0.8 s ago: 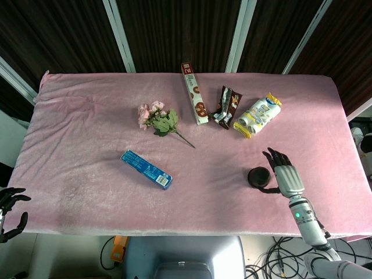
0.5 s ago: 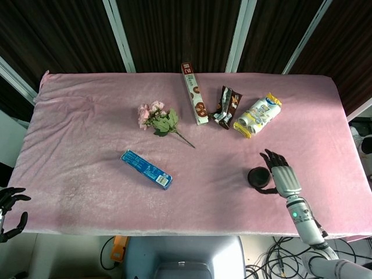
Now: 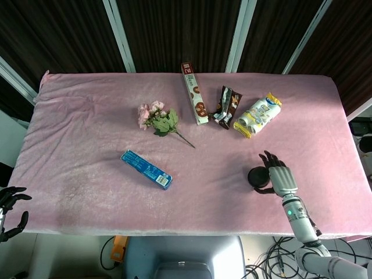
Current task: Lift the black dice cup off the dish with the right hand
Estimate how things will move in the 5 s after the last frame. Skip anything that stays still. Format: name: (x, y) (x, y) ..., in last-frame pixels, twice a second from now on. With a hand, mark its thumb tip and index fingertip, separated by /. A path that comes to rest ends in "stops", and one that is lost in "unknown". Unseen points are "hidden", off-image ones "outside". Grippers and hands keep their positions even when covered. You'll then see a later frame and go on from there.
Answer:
black dice cup: (259, 177) (259, 176) (263, 166) (270, 167) (274, 166) (270, 162) (265, 164) (259, 172) (259, 172) (259, 171) (260, 169)
black dish with dice: (257, 178) (258, 176) (262, 166) (269, 167) (273, 167) (270, 164) (267, 166) (258, 172) stops
right robot hand: (254, 188)/(259, 154) (253, 185)/(259, 162) (255, 176)/(263, 155) (262, 177)/(270, 155) (267, 177)/(274, 154) (260, 173)/(269, 151) (256, 176)/(262, 153) (254, 182)/(259, 159) (256, 182)/(261, 153) (257, 182)/(262, 153) (259, 179)/(263, 159)

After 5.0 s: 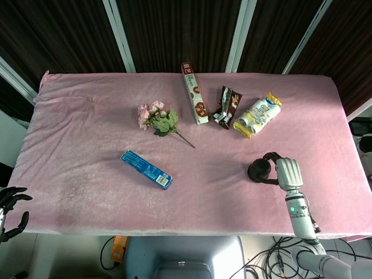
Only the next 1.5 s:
black dice cup: (260, 169) (272, 169) (285, 178) (287, 182)
right robot hand: (259, 179)/(263, 159) (268, 178)/(275, 158) (281, 187)/(289, 166) (285, 192)/(299, 159)

